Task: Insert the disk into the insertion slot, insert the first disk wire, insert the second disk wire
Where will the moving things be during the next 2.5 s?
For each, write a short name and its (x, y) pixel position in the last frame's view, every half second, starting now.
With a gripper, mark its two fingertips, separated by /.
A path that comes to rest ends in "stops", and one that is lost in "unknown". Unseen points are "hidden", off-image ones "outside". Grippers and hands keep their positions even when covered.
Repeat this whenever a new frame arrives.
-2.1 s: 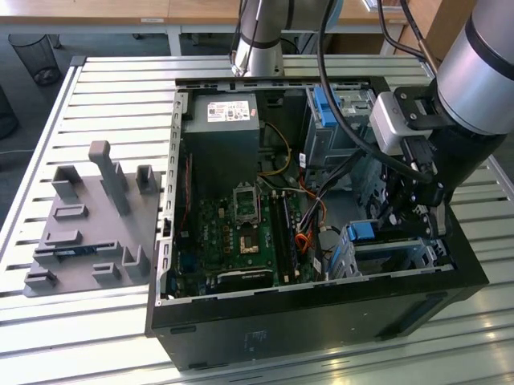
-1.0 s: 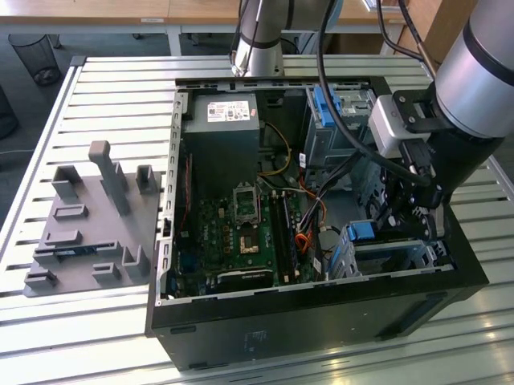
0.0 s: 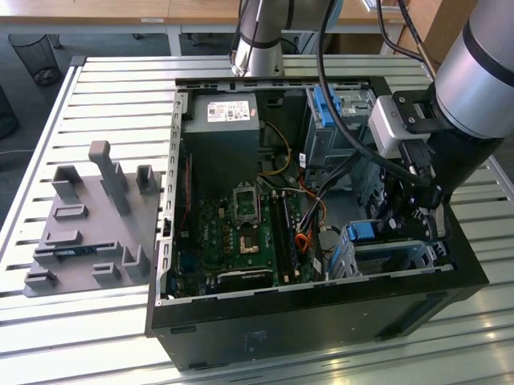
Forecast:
black robot gripper: (376, 231)/(383, 234) (377, 229)/(385, 233) (379, 227)/(386, 230) (381, 224)/(388, 227) stops

